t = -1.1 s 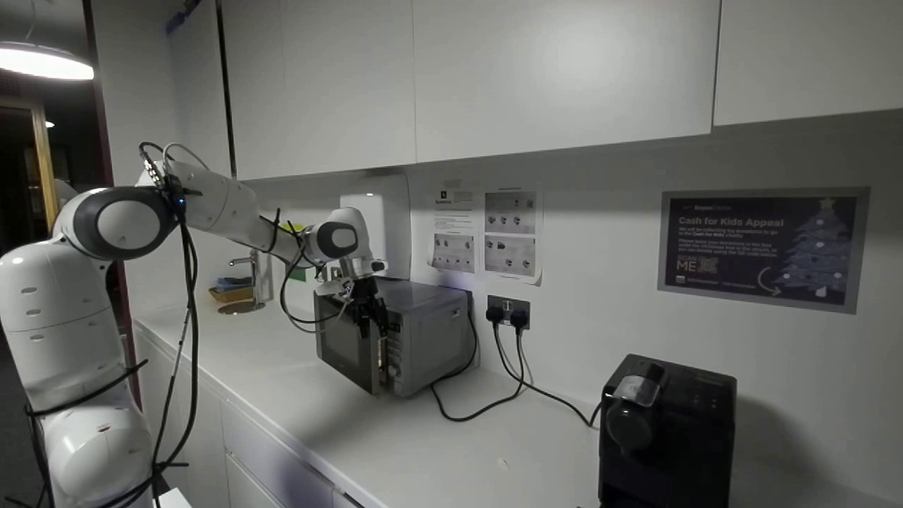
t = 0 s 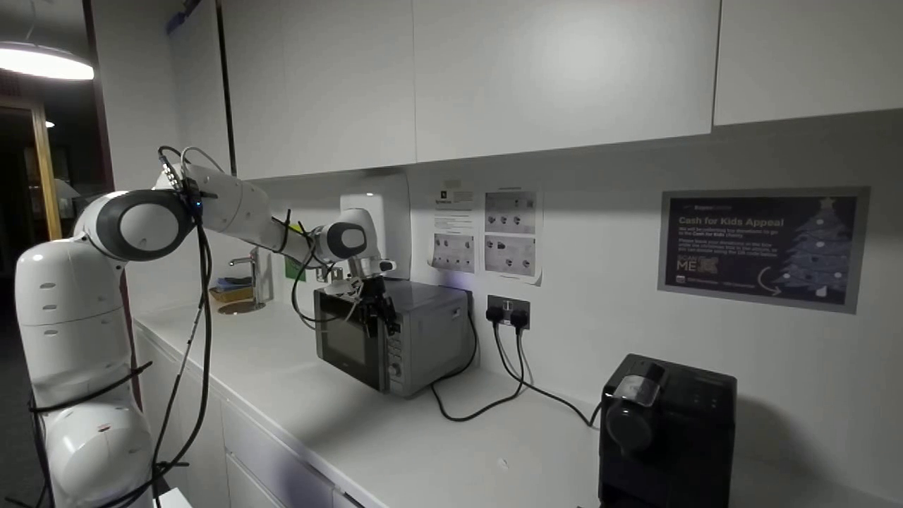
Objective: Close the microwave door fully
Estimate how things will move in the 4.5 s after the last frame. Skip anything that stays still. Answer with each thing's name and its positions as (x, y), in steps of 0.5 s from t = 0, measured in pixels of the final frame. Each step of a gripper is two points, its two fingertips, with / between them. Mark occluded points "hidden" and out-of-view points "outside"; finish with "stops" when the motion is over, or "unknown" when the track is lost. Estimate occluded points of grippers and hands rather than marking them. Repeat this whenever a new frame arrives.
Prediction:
gripper: (391, 338)/(374, 337) (388, 336)/(370, 336) (365, 330)/(347, 329) (325, 318)/(308, 313) (275, 311)/(255, 306) (241, 306)/(222, 304) (220, 295)/(205, 295) (212, 292)/(198, 293) stops

